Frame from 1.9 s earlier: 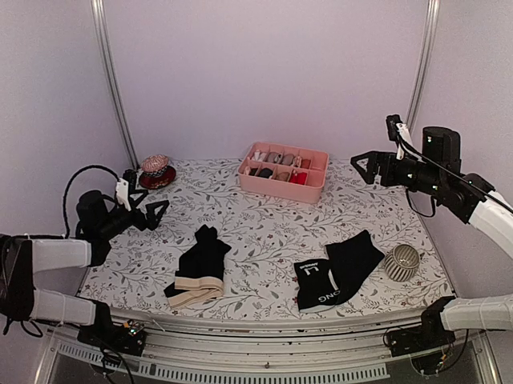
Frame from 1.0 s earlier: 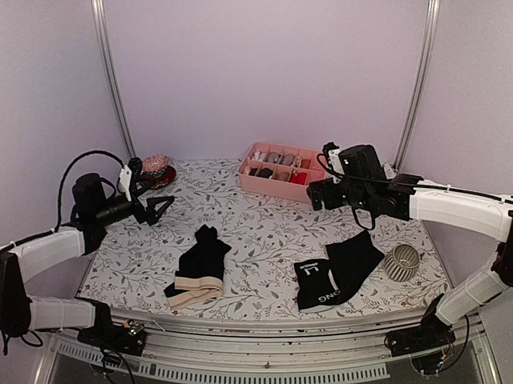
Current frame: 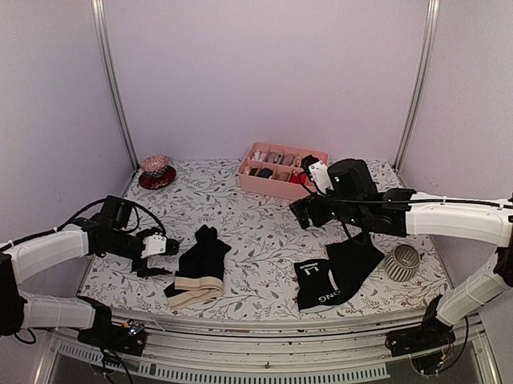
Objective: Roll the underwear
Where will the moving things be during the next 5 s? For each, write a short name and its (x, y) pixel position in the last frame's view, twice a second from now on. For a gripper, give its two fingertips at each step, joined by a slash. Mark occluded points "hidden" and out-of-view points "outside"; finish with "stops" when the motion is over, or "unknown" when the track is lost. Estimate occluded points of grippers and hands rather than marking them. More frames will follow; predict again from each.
robot's left gripper: (173, 246)/(171, 273) (175, 255)/(173, 272) (175, 256)/(173, 274) (179, 263)/(177, 277) (183, 269)/(182, 272) (190, 263)/(190, 263) (209, 236)/(209, 236) (211, 237)/(211, 237) stops
robot's right gripper: (290, 206)/(320, 191) (292, 205)/(321, 189) (292, 206)/(321, 190) (291, 208)/(320, 193) (290, 211)/(319, 195) (279, 220)/(307, 198) (253, 254)/(275, 220) (207, 267)/(233, 238) (197, 252)/(220, 235) (207, 245)/(220, 237) (206, 252)/(223, 241)

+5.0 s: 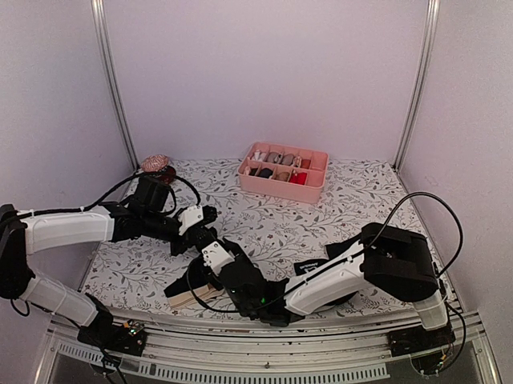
black underwear with beige waistband: (203, 270) (203, 270) (229, 270) (243, 268) (252, 266) (252, 266) (252, 266) (252, 266) (252, 266) (254, 258) (240, 243)
robot's left gripper: (211, 240)/(211, 240) (211, 238)/(212, 244) (198, 211)/(203, 235) (206, 221)/(211, 248) (237, 241)/(240, 267) (251, 240)/(251, 263) (256, 246)/(254, 268) (258, 250)/(257, 263) (257, 257)/(257, 257) (244, 210)/(244, 210) (211, 187)/(211, 187)
robot's right gripper: (205, 252)/(223, 240) (216, 246)/(216, 245) (235, 215)/(235, 214) (255, 208)/(255, 208) (281, 226)/(282, 226) (293, 231)/(293, 231) (294, 232)/(295, 231) (295, 233)/(295, 233) (295, 233)/(295, 233) (289, 225)/(289, 225) (252, 220)/(252, 219)

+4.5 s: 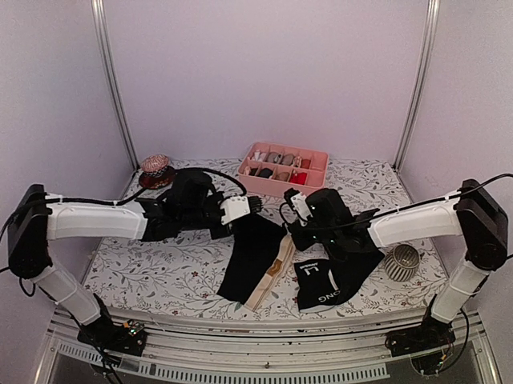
black underwear with beige waistband: (255, 259) (241, 244) (227, 229) (213, 214) (228, 240) (243, 246) (249, 228) (250, 233) (256, 243) (258, 248) (258, 250)
robot's left gripper: (246, 215)/(246, 215) (215, 188)/(215, 188) (172, 198)/(172, 198) (165, 175)/(165, 175) (150, 190)/(150, 190) (204, 199)/(204, 199) (216, 187)/(216, 187) (218, 193)/(218, 193) (230, 224)/(230, 224) (235, 244)/(235, 244) (231, 256)/(221, 279)
robot's right gripper: (290, 227)/(291, 227) (256, 216)/(256, 216) (243, 225)/(243, 224) (237, 186)/(237, 186) (240, 199)/(240, 199) (265, 199)/(265, 198) (266, 183)/(266, 183) (274, 200)/(274, 199) (279, 210)/(280, 208) (285, 224)/(286, 221) (285, 227)/(288, 220)

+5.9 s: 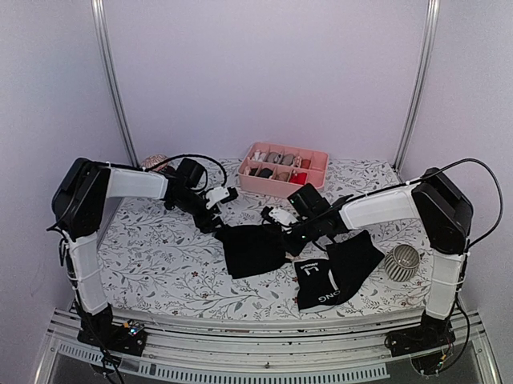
black underwear with beige waistband: (258, 250) (256, 250) (250, 250) (241, 253) (240, 253) (240, 253) (240, 253) (237, 255) stops
robot's left gripper: (218, 212)/(225, 229) (219, 218)/(226, 236) (208, 213)/(216, 232) (196, 212)/(204, 235) (192, 191)/(202, 217) (214, 231)/(217, 263) (223, 247)/(224, 280) (221, 253)/(221, 286) (219, 257)/(220, 286) (208, 260)/(208, 284) (207, 263)/(207, 285)
robot's right gripper: (276, 247)/(277, 245) (274, 252)/(275, 250) (268, 256)/(270, 254) (263, 261)/(267, 253) (260, 249)/(267, 238) (281, 257)/(290, 248) (278, 257)/(288, 248) (273, 258)/(283, 250) (281, 254)/(292, 243) (262, 271)/(269, 255) (262, 269)/(268, 252)

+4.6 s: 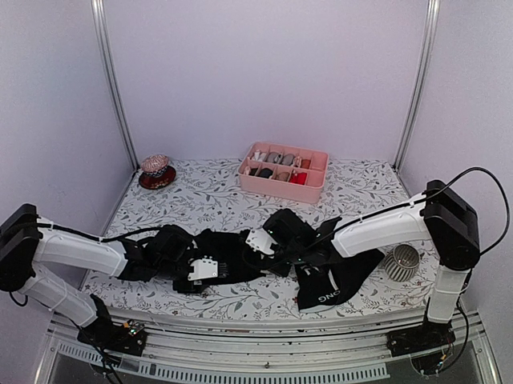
robot's left gripper: (206, 262)/(207, 285) (207, 264)/(207, 285) (208, 268)/(209, 281) (206, 263)/(207, 283) (206, 265)/(205, 290) (207, 271)/(206, 285) (206, 279)/(206, 280) (210, 263)/(209, 264) (208, 262)/(208, 263) (204, 257)/(204, 257) (201, 260)/(201, 261)
robot's right gripper: (262, 264)/(269, 248) (263, 270)/(268, 253) (266, 269)/(272, 254) (266, 273)/(271, 257) (267, 263)/(275, 242) (269, 261)/(278, 239) (269, 271)/(278, 242) (263, 290)/(264, 260) (244, 281)/(246, 254) (257, 272)/(259, 256) (261, 274)/(261, 271)

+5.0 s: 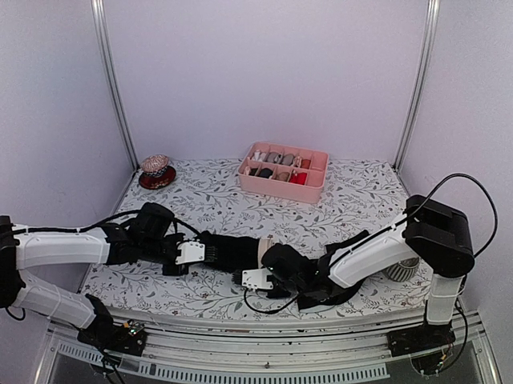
black underwear with beige waistband: (235, 253) (224, 262) (223, 263) (222, 263) (222, 263) (220, 260) (223, 256) (225, 254) (227, 251) (229, 248) (229, 247)
robot's left gripper: (201, 260)/(201, 261) (191, 263)/(191, 264) (189, 261)/(189, 262) (188, 261)/(188, 261) (188, 258)/(188, 258) (191, 248)/(191, 248) (195, 239)/(195, 242) (199, 232)/(199, 238) (201, 230)/(202, 237) (199, 225)/(201, 237) (190, 197)/(199, 222)
robot's right gripper: (261, 274)/(261, 271) (250, 285)/(250, 283) (249, 286)/(250, 282) (254, 293)/(257, 282) (248, 285)/(248, 284) (252, 277)/(253, 276) (254, 267)/(255, 267) (255, 263)/(257, 262) (259, 257)/(265, 254) (264, 251)/(272, 248) (261, 234)/(271, 229)

